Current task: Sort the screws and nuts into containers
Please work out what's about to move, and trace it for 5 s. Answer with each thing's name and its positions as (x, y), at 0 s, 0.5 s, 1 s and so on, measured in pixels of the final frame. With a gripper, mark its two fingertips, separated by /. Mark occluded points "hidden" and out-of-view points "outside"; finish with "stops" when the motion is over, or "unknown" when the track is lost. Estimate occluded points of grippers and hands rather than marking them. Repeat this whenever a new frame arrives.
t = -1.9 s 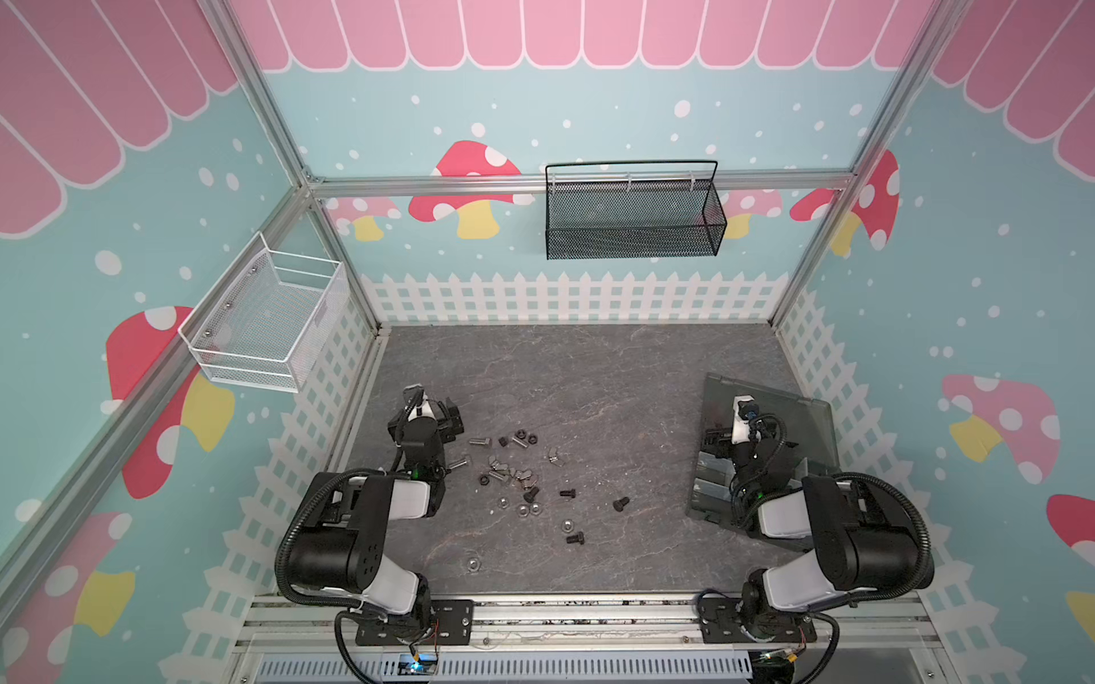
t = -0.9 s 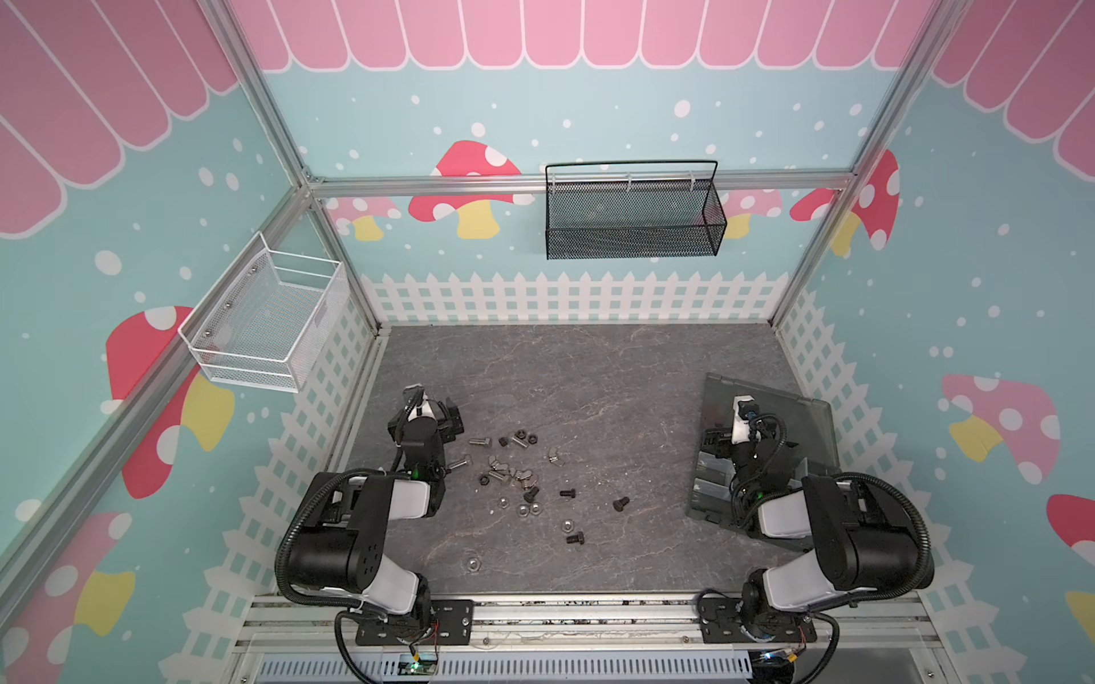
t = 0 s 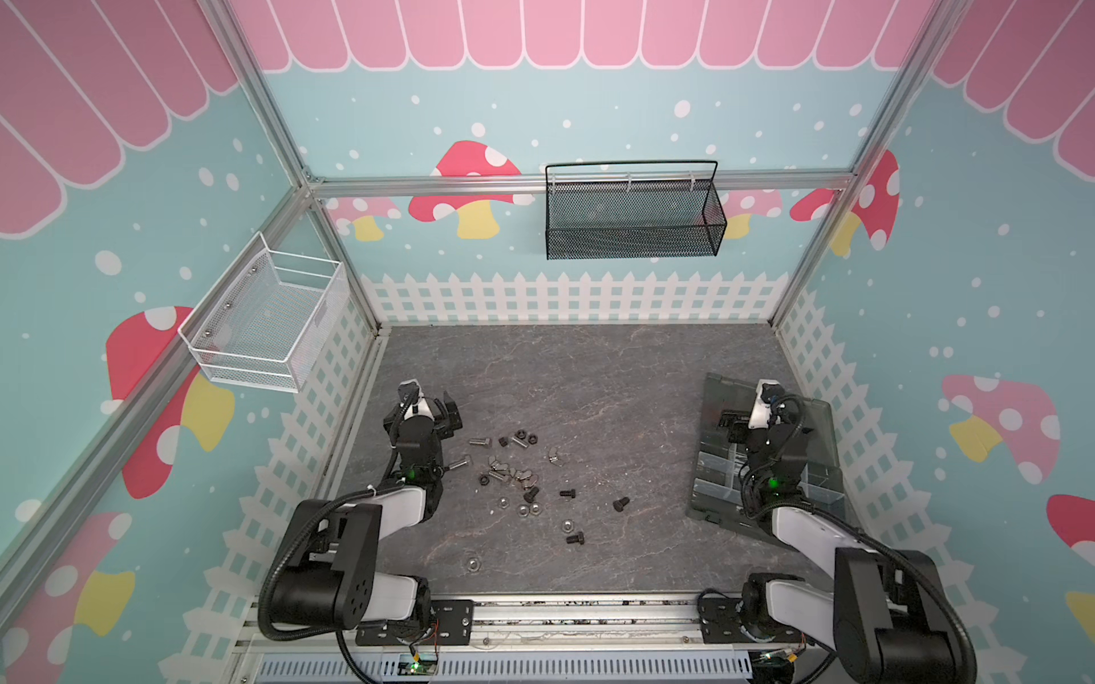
grey compartment organizer box: (765, 458) (765, 458) (765, 458) (762, 460) (724, 438) (683, 417) (649, 408) (631, 404) stops
robot's left gripper: (402, 405)/(446, 394) (415, 398)/(460, 386) (425, 405)/(468, 391) (430, 406)/(472, 392) (433, 408)/(475, 394) (432, 408)/(474, 394) (432, 413)/(474, 398) (428, 432)/(470, 414) (429, 459)/(464, 437) (449, 449)/(473, 431) (469, 440)/(482, 427)
robot's right gripper: (727, 394)/(773, 397) (743, 418)/(774, 430) (733, 461)/(744, 467) (726, 472)/(728, 473) (697, 451)/(698, 452) (639, 422)/(640, 422) (604, 419)/(605, 419) (592, 416)/(601, 417) (586, 404)/(606, 407) (590, 401)/(627, 402) (597, 400)/(635, 402)

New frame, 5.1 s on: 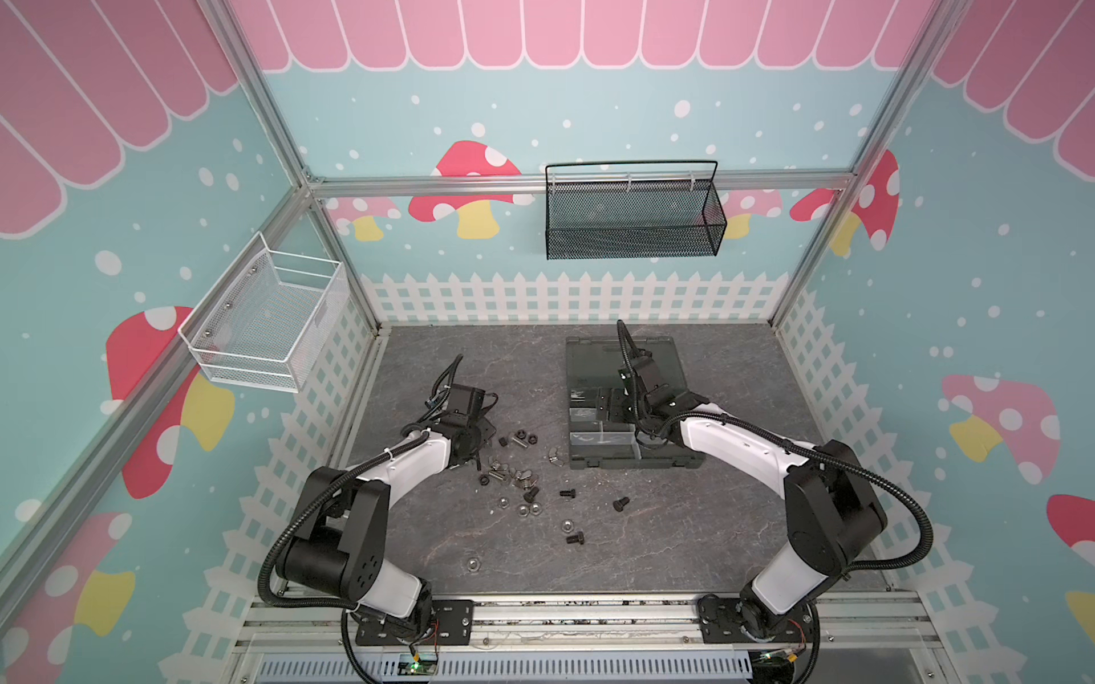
robot's left gripper: (472, 441)/(484, 428) (474, 444)/(486, 429) (474, 445)/(484, 435) (477, 444)/(481, 441) (486, 434)/(490, 432) (542, 405)/(545, 406) (589, 425)/(592, 428) (613, 439)/(615, 442) (618, 444)/(621, 448) (616, 436)/(624, 446) (573, 404)/(585, 410)
robot's right gripper: (598, 400)/(636, 403) (600, 402)/(638, 405) (600, 401)/(638, 405) (603, 399)/(641, 405) (608, 404)/(646, 410) (645, 402)/(683, 417) (675, 403)/(711, 424) stops

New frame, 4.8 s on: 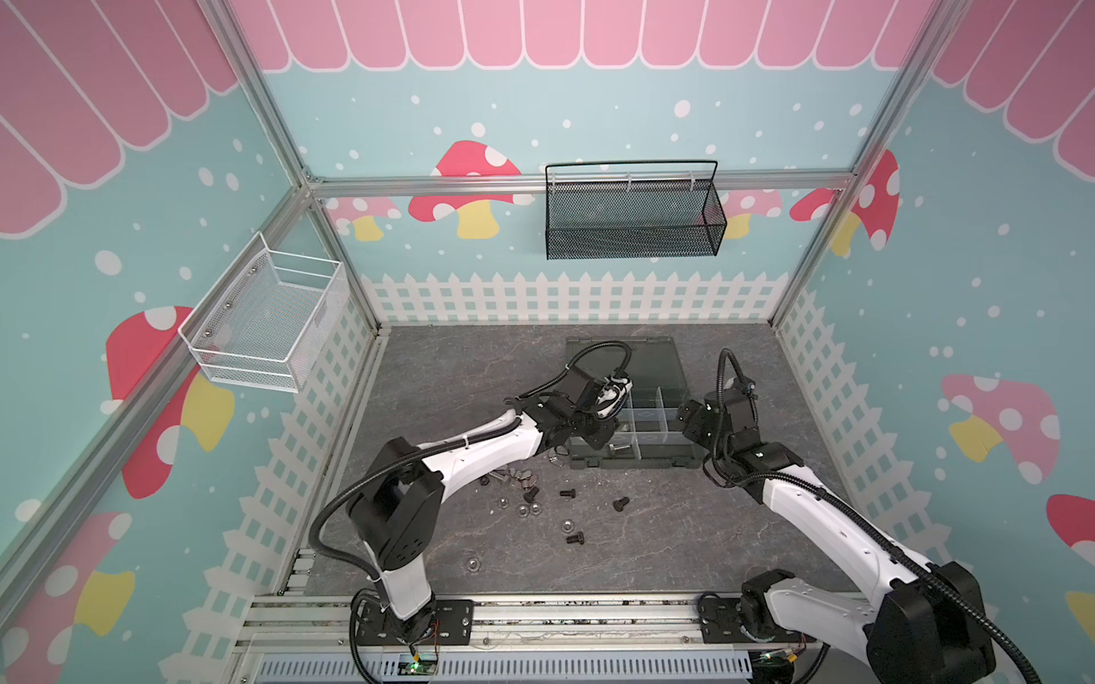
robot's left gripper: (607, 416)/(617, 426) (497, 425)/(510, 426) (449, 469)/(463, 465) (445, 484)/(466, 480) (446, 463)/(469, 456) (461, 456)/(468, 454) (470, 453)/(475, 452) (524, 401)/(529, 400) (584, 414)/(588, 416) (601, 439)/(605, 441) (599, 445)/(602, 448)

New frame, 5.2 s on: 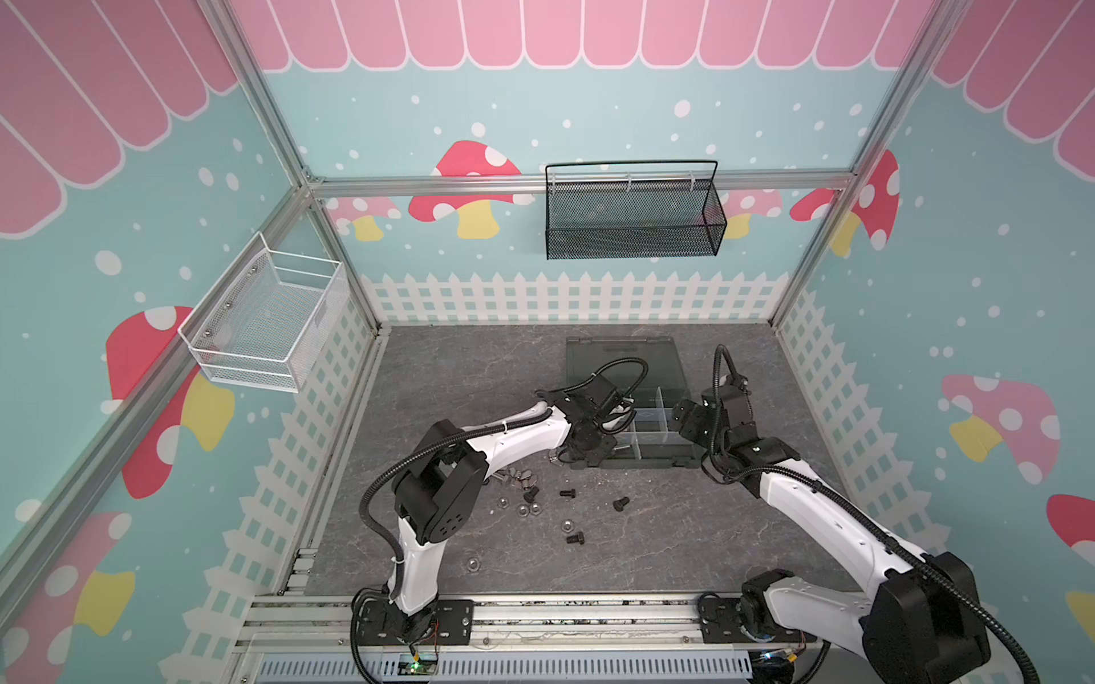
robot's left gripper: (598, 445)/(601, 448) (595, 443)/(605, 453) (586, 413)/(606, 427) (513, 429)/(557, 434) (476, 474)/(505, 462) (480, 478)/(499, 464) (490, 480)/(503, 470) (492, 483)/(503, 474) (494, 482)/(502, 476) (495, 481)/(499, 478) (500, 454)/(504, 452)

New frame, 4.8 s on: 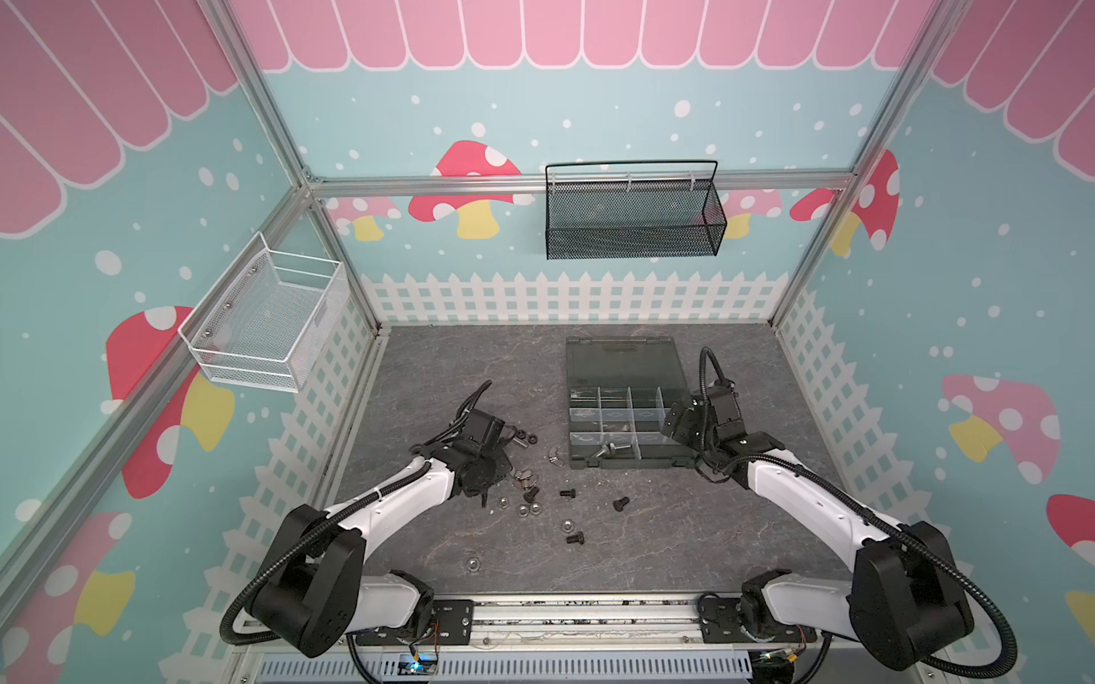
robot's left gripper: (495, 471)/(499, 469) (527, 430)/(531, 429) (593, 417)/(596, 419) (623, 433)/(626, 436) (623, 444)/(626, 447) (623, 445)/(629, 452) (620, 431)/(627, 438) (549, 405)/(566, 406) (518, 432)/(534, 428) (511, 439)/(526, 435) (511, 443)/(525, 439)

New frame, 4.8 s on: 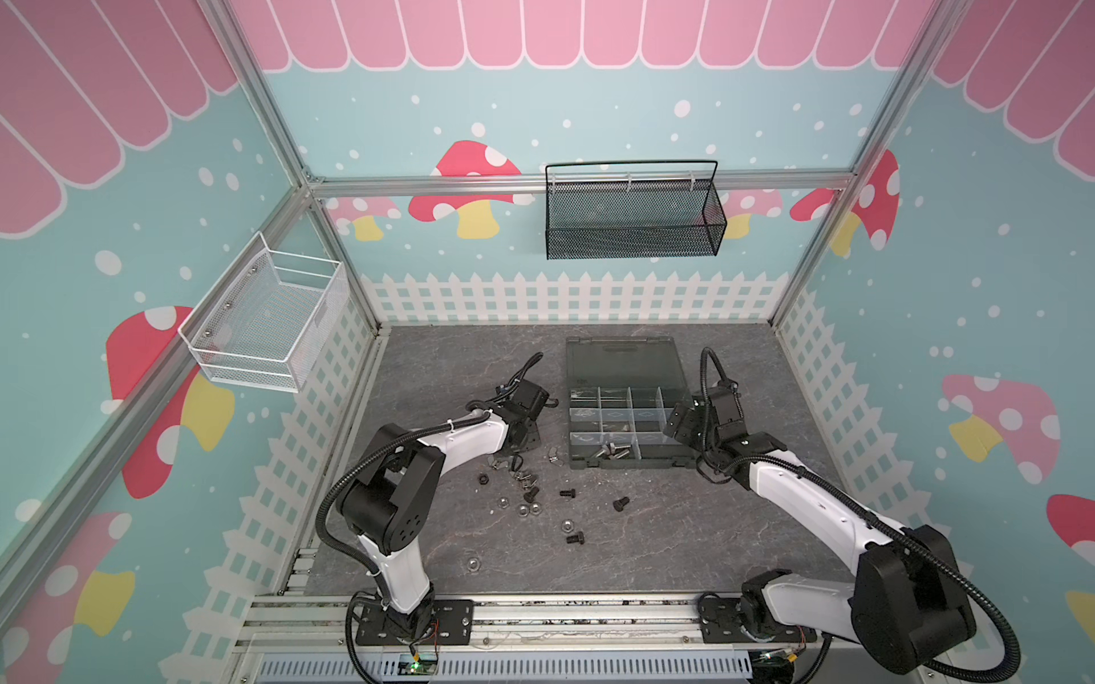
robot's left gripper: (511, 443)/(525, 439) (510, 443)/(522, 440) (512, 442)/(518, 440) (511, 432)/(516, 431) (523, 413)/(528, 413) (569, 423)/(573, 425) (590, 442)/(594, 445) (596, 447)/(599, 450) (594, 446)/(600, 452) (592, 440)/(601, 448) (554, 400)/(589, 417)
robot's right gripper: (672, 416)/(710, 434) (672, 417)/(709, 434) (671, 417)/(709, 434) (671, 417)/(709, 434) (670, 417)/(708, 434) (670, 417)/(708, 434) (670, 417)/(707, 435) (669, 417)/(707, 435) (669, 417)/(707, 435) (666, 416)/(703, 433) (646, 405)/(681, 412)

